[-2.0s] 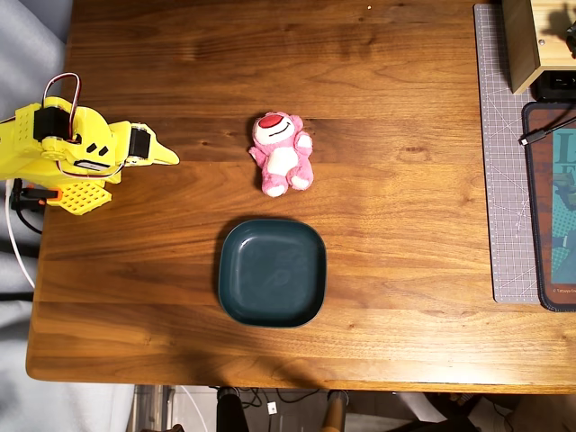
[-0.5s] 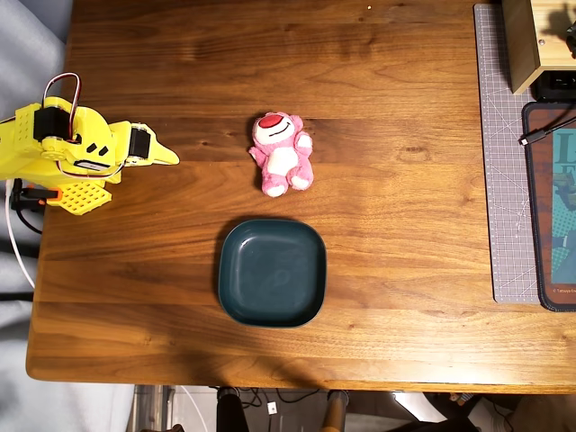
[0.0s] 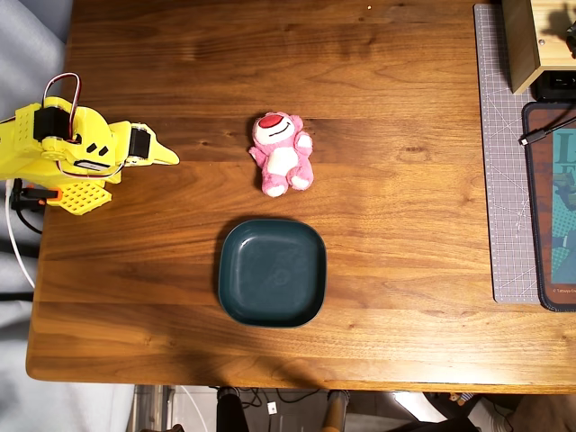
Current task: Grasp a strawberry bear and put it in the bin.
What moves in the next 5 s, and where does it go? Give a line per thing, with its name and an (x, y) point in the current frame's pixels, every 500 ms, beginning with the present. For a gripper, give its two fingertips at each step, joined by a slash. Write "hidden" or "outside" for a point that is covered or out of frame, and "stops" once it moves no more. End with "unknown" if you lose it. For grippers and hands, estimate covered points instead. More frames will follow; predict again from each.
yellow robot gripper: (178, 161)/(176, 163) (178, 161)/(176, 163) (179, 161)/(175, 163) (187, 159)/(179, 162) (227, 153)/(204, 156) (266, 158)/(228, 160) (292, 153)/(240, 157) (317, 149)/(252, 154) (319, 152)/(255, 155) (315, 155)/(255, 159) (307, 158)/(256, 161)

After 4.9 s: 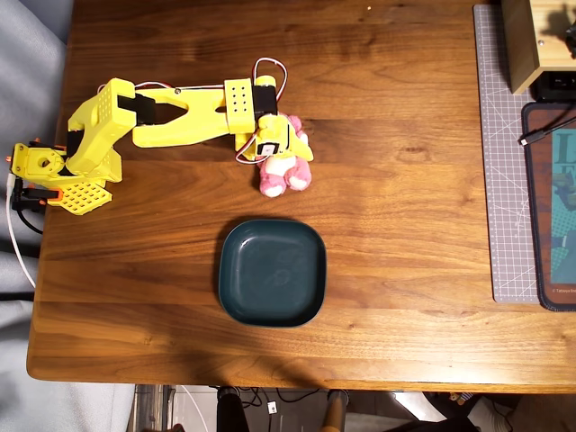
pink plush bear: (281, 155) (271, 150) (266, 136) (249, 132) (236, 197) (248, 235) (258, 262) (270, 282) (280, 297) stops
yellow robot gripper: (312, 158)/(256, 161) (289, 153)/(259, 157) (283, 140)/(258, 144) (264, 139)/(245, 142) (250, 208)/(232, 204) (263, 246)/(244, 238) (273, 274)/(254, 264) (286, 285)/(257, 270) (288, 280)/(253, 265) (212, 170)/(199, 172) (208, 154)/(194, 159)

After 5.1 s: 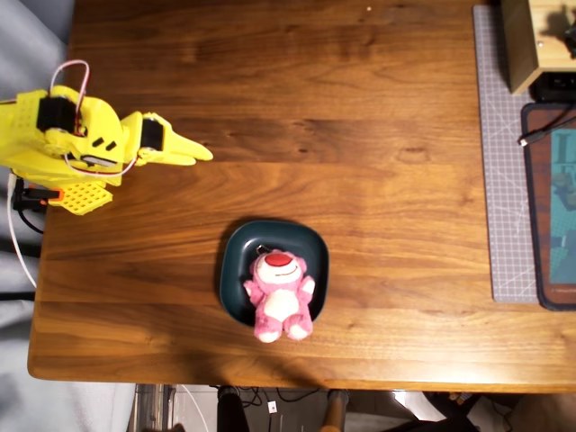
yellow robot gripper: (212, 157)/(195, 162) (199, 164)/(188, 168) (186, 170)/(180, 173) (178, 174)/(176, 176) (179, 171)/(176, 174) stops

